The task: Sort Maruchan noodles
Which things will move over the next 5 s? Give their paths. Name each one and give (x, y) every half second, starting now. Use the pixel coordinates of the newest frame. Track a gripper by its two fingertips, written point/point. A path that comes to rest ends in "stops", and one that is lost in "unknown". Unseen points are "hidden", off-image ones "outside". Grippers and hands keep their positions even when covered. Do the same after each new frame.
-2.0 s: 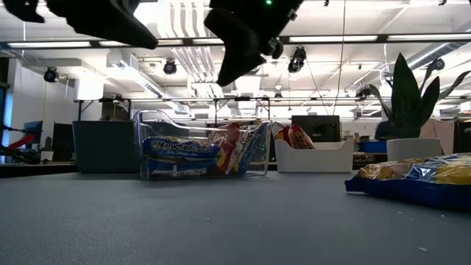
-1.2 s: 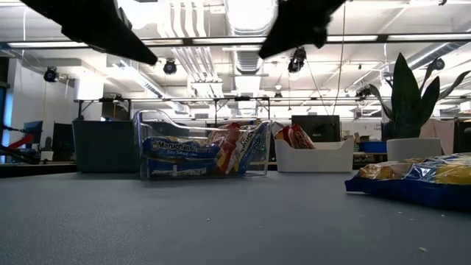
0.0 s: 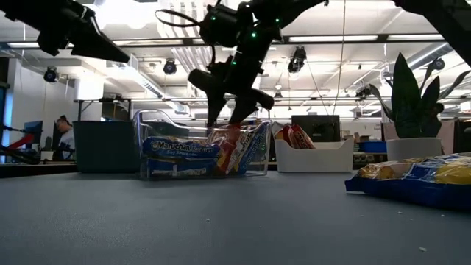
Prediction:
red Maruchan noodle packet: (226, 149) (225, 149) (225, 149) (222, 141) (236, 88) (311, 93) (314, 122) (318, 145) (324, 148) stops
robot's left gripper: (128, 59)/(128, 59) (129, 57)/(129, 57) (129, 57)/(129, 57) (129, 58)/(129, 58) (129, 57)/(129, 57) (129, 57)/(129, 57) (129, 57)/(129, 57) (129, 57)/(129, 57) (129, 57)/(129, 57) (131, 55)/(131, 55) (138, 39)/(138, 39)
robot's right gripper: (211, 125)/(228, 128) (214, 133)/(231, 135) (212, 141)/(226, 142) (215, 133)/(220, 134) (230, 81)/(235, 82) (303, 86)/(308, 85) (309, 117)/(313, 114) (305, 129)/(311, 125) (303, 122)/(309, 118) (285, 75)/(287, 75) (334, 63)/(334, 63)

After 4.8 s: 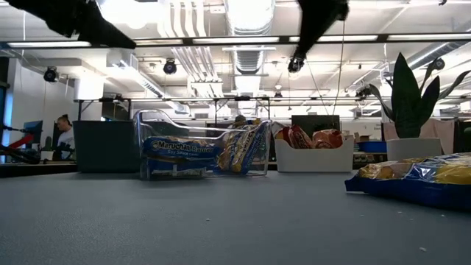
blue and yellow Maruchan noodle packet: (434, 182) (434, 182) (387, 182) (348, 183) (345, 183) (342, 182) (339, 179) (337, 177) (337, 177) (340, 180) (343, 183)
robot's left gripper: (135, 46)/(135, 46) (140, 35)/(140, 35) (140, 35)/(140, 35) (153, 27)/(153, 27) (192, 21)/(192, 21) (242, 64)/(242, 64) (290, 118)/(290, 118) (275, 158)/(275, 158) (261, 178)/(261, 178) (265, 190)/(265, 190) (264, 186)/(264, 186)
robot's right gripper: (298, 55)/(298, 55) (405, 111)/(405, 111) (442, 167)/(442, 167) (279, 91)/(279, 91) (346, 102)/(346, 102) (426, 135)/(426, 135) (433, 138)/(435, 147) (439, 145)/(438, 165) (450, 102)/(447, 145) (439, 113)/(444, 158) (423, 135)/(429, 172)

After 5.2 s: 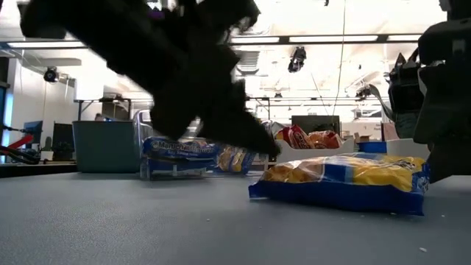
blue and yellow Maruchan noodle packet: (344, 183) (346, 183) (347, 181) (347, 179) (347, 178) (347, 175) (347, 173) (346, 172) (346, 171) (344, 170) (340, 169)
robot's left gripper: (273, 156)/(273, 156) (302, 158)/(302, 158) (296, 170)/(296, 170) (286, 180)/(286, 180) (285, 182)/(285, 182) (285, 181)/(285, 181) (285, 181)/(285, 181) (286, 180)/(286, 180) (286, 180)/(286, 180) (287, 174)/(287, 175) (271, 153)/(279, 158)
robot's right gripper: (424, 144)/(431, 180) (422, 140)/(428, 176) (417, 131)/(426, 171) (416, 131)/(427, 171) (409, 130)/(421, 169) (390, 125)/(398, 175) (387, 128)/(393, 174) (383, 146)/(390, 179) (386, 159)/(388, 171) stops

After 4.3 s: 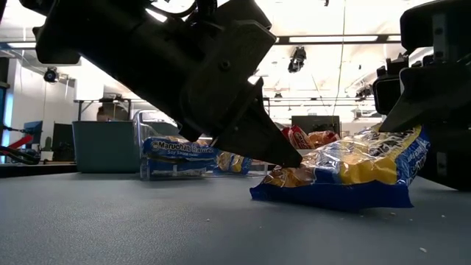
blue and yellow Maruchan noodle packet: (346, 171) (341, 169) (337, 168) (332, 166) (319, 154) (311, 93) (273, 61) (229, 39) (184, 18) (212, 65) (226, 109)
robot's left gripper: (287, 178)/(287, 178) (274, 155)/(279, 159) (268, 128)/(278, 135) (239, 93)/(244, 100) (210, 90)/(210, 98) (193, 22)/(194, 24) (172, 11)/(174, 17) (163, 18)/(166, 23) (135, 10)/(138, 16) (131, 6)/(135, 11) (131, 6)/(135, 12)
robot's right gripper: (386, 160)/(388, 171) (386, 160)/(387, 170) (384, 160)/(385, 166) (374, 142)/(374, 149) (354, 120)/(354, 126) (352, 69)/(351, 75) (343, 4)/(341, 13) outside/(329, 0) outside (239, 62)/(241, 63) (234, 85)/(236, 86)

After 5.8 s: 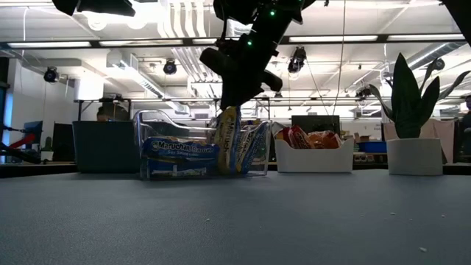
robot's left gripper: (131, 7)/(135, 12) (131, 6)/(135, 12) outside (86, 9)/(86, 9) (102, 11)/(102, 11) outside (110, 15)/(110, 15) (111, 28)/(111, 28) (106, 50)/(106, 50) (108, 58)/(108, 58) (111, 66)/(111, 66)
robot's right gripper: (224, 109)/(229, 110) (226, 94)/(236, 95) (223, 51)/(228, 55) (287, 76)/(288, 78) (329, 36)/(326, 42) outside/(350, 2) outside outside outside (410, 9)/(397, 16) (397, 48)/(388, 56)

